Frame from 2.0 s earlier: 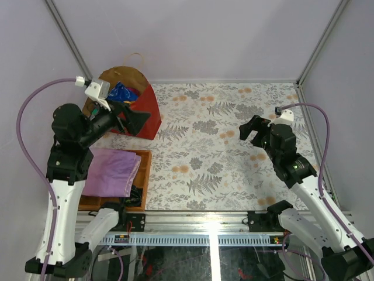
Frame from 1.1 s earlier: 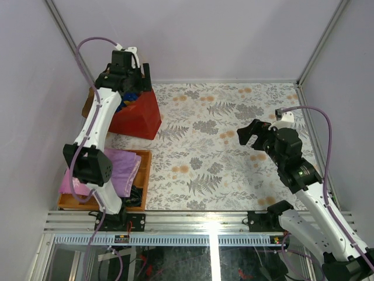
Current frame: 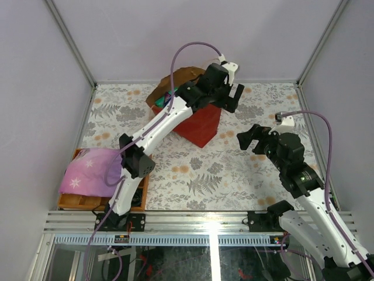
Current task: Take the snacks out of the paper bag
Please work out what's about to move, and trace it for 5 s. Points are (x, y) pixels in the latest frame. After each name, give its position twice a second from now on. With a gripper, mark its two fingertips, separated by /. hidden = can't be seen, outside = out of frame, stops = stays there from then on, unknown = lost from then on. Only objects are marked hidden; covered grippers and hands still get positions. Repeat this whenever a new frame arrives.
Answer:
wooden tray: (108, 180) (108, 180) (108, 180) (112, 178) (122, 161) (127, 135) (127, 135) (127, 135) (127, 135) (126, 135) (122, 129)
folded purple cloth: (102, 173) (102, 173) (102, 173) (105, 171) (117, 153) (122, 127) (122, 127) (122, 127) (123, 127) (123, 126) (116, 120)
robot's left gripper: (216, 96)/(235, 104) (90, 105)/(113, 94) (101, 149)/(118, 135) (103, 150)/(121, 137) (99, 130)/(117, 116) (96, 134)/(112, 119) (107, 166)/(118, 151) (116, 164)/(119, 157) (114, 165)/(121, 152) (119, 160)/(121, 156) (118, 156)/(118, 156)
robot's right gripper: (237, 134)/(255, 136) (176, 164)/(194, 154) (144, 160)/(158, 157) (151, 154)/(151, 154) (166, 142)/(166, 142) (157, 118)/(171, 129) (156, 135)/(173, 140) (205, 155)/(219, 154) (217, 157)/(234, 155) (215, 159)/(233, 156) (212, 158)/(231, 154)

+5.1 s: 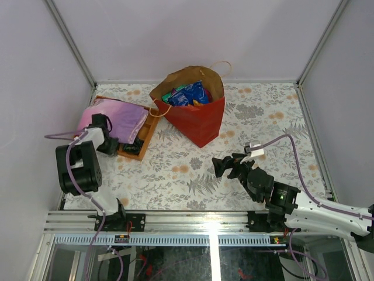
wooden tray: (121, 128) (131, 102) (125, 101) (120, 104) stops
folded purple cloth: (115, 119) (125, 94) (119, 94) (116, 94) stops
robot's left gripper: (119, 153)/(119, 153) (135, 126)/(135, 126) (134, 124)/(134, 124) (124, 126)/(127, 110) (127, 123)/(137, 106) (132, 72)/(149, 63) (154, 75)/(174, 77) (146, 77)/(166, 82) (149, 84)/(167, 87) (157, 95)/(157, 95) (157, 80)/(157, 80)
robot's right gripper: (212, 158)/(231, 154) (212, 155)/(232, 151) (213, 157)/(232, 154) (213, 159)/(233, 159) (204, 139)/(227, 137) (216, 83)/(238, 85) (209, 91)/(226, 89) (220, 92)/(223, 92) (222, 92)/(224, 92) (220, 91)/(221, 90) (200, 86)/(201, 86)

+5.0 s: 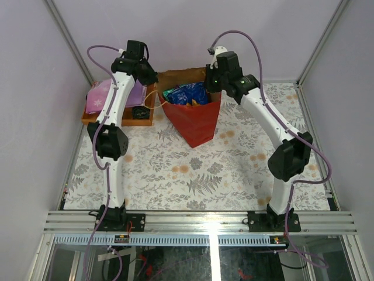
red paper bag: (191, 105) (186, 102) (181, 99) (179, 98) (178, 98) (179, 98) (177, 99) (172, 101) (172, 96) stops
blue Doritos bag: (188, 98) (185, 97) (180, 95) (179, 95) (179, 95) (179, 95) (177, 95) (170, 95) stops
robot's left gripper: (157, 81)/(157, 81) (153, 71)/(153, 71) (152, 66)/(157, 61) (135, 68)/(151, 58) (109, 118)/(123, 103) (122, 111)/(133, 97) (134, 94)/(146, 81) (149, 92)/(161, 80) (119, 99)/(129, 83) (128, 116)/(130, 114) (145, 100)/(146, 98)
robot's right gripper: (203, 86)/(204, 86) (186, 93)/(206, 90) (205, 82)/(225, 81) (200, 89)/(207, 89) (189, 92)/(205, 94) (240, 66)/(254, 75) (204, 100)/(218, 108) (187, 98)/(200, 106) (194, 115)/(207, 123) (195, 114)/(206, 121) (193, 102)/(203, 111)

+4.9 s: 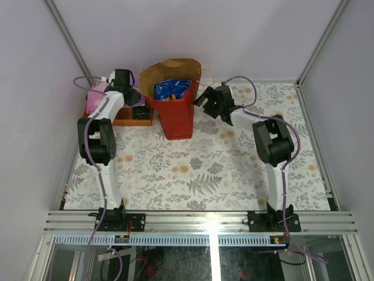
red paper bag: (172, 96) (171, 92) (171, 90) (172, 90) (171, 90) (171, 91) (172, 93) (176, 94) (188, 100) (189, 102) (190, 103)
blue Doritos bag: (172, 94) (171, 91) (171, 88) (173, 87) (173, 87) (174, 87) (176, 87) (180, 88) (193, 98) (195, 104) (196, 105)
robot's left gripper: (138, 101)/(140, 100) (154, 103)/(155, 102) (151, 88)/(153, 86) (116, 84)/(132, 71) (116, 76)/(133, 64) (120, 76)/(129, 69) (138, 60)/(138, 60) (153, 55)/(153, 55) (191, 64)/(191, 64) (206, 85)/(206, 85) (200, 101)/(200, 101)
robot's right gripper: (194, 102)/(204, 111) (192, 100)/(199, 111) (192, 100)/(199, 112) (213, 35)/(230, 43) (196, 74)/(215, 77) (200, 73)/(219, 76) (203, 69)/(219, 72) (212, 92)/(214, 92) (216, 120)/(217, 121) (208, 121)/(212, 127) (217, 106)/(231, 113)

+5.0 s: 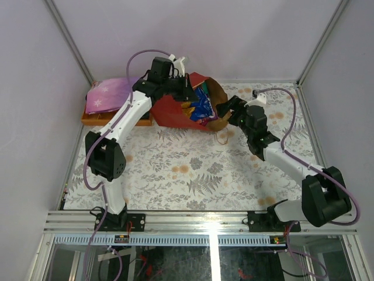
blue Doritos bag: (196, 105) (195, 107) (193, 104) (198, 96) (197, 103) (180, 140) (162, 177) (159, 198) (161, 199) (161, 199) (161, 203)
robot's left gripper: (201, 100)/(201, 100) (203, 94)/(203, 94) (203, 89)/(203, 89) (191, 82)/(191, 82) (186, 81)/(186, 81) (176, 84)/(191, 78) (165, 90)/(180, 85) (164, 94)/(180, 89) (164, 94)/(180, 89) (164, 95)/(180, 90) (164, 97)/(180, 92)
robot's right gripper: (217, 105)/(231, 112) (203, 110)/(217, 114) (202, 107)/(203, 108) (207, 83)/(207, 83) (225, 67)/(225, 67) (213, 94)/(213, 94) (155, 152)/(155, 152) (194, 172)/(210, 164) (221, 152)/(242, 147) (178, 167)/(193, 155) (172, 203)/(180, 196)

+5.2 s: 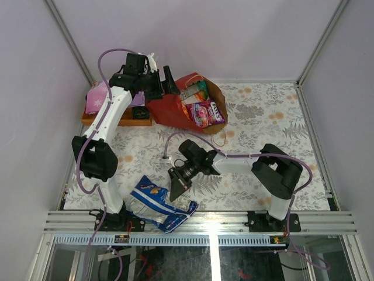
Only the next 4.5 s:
blue Doritos bag: (161, 205) (182, 170) (184, 163) (182, 162) (177, 159) (178, 160) (180, 162) (164, 157) (146, 153) (142, 153)
robot's right gripper: (170, 201)/(170, 201) (178, 151)/(188, 145) (167, 157)/(182, 144) (161, 171)/(170, 161) (163, 165)/(163, 165) (172, 156)/(186, 153) (182, 150)/(197, 145) (177, 162)/(192, 154) (141, 156)/(155, 146) (160, 163)/(175, 153)

